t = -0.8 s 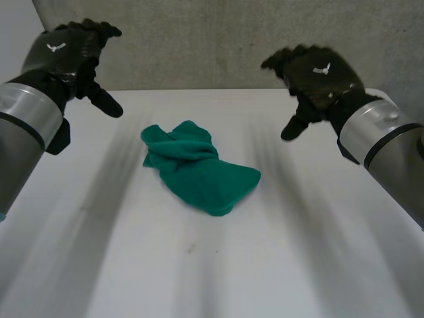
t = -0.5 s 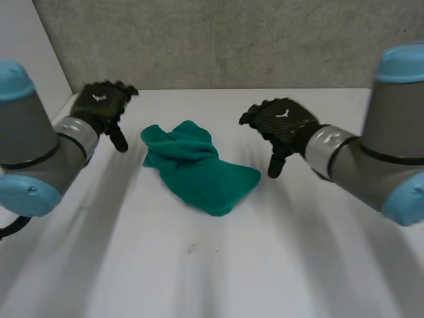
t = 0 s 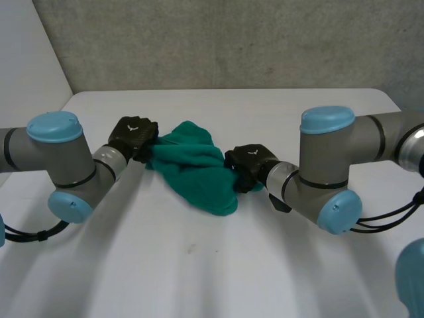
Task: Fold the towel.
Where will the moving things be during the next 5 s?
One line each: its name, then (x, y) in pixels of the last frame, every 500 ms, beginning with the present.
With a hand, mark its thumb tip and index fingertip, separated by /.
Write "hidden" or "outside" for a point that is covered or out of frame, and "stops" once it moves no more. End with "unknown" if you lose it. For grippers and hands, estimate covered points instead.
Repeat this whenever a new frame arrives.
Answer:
green towel: (198, 170) (217, 207) (198, 140) (179, 72) (197, 160) (202, 182) (200, 183) (206, 182) (209, 181) (212, 180) (220, 174)
left robot hand: (146, 160)/(156, 141) (159, 150)/(166, 134) (134, 89)/(142, 75) (109, 27)/(117, 15) (147, 174)/(159, 151) (154, 201)/(166, 178) (156, 235)/(171, 191) (135, 202)/(151, 166) (128, 186)/(142, 161) (121, 190)/(131, 173) (76, 175)/(87, 159)
right robot hand: (239, 189)/(228, 168) (280, 235)/(235, 187) (278, 140)/(246, 110) (276, 45)/(257, 32) (264, 182)/(252, 169) (267, 244)/(250, 206) (304, 217)/(292, 193) (322, 209)/(311, 190) (328, 209)/(317, 192) (333, 208)/(322, 191) (346, 193)/(331, 177)

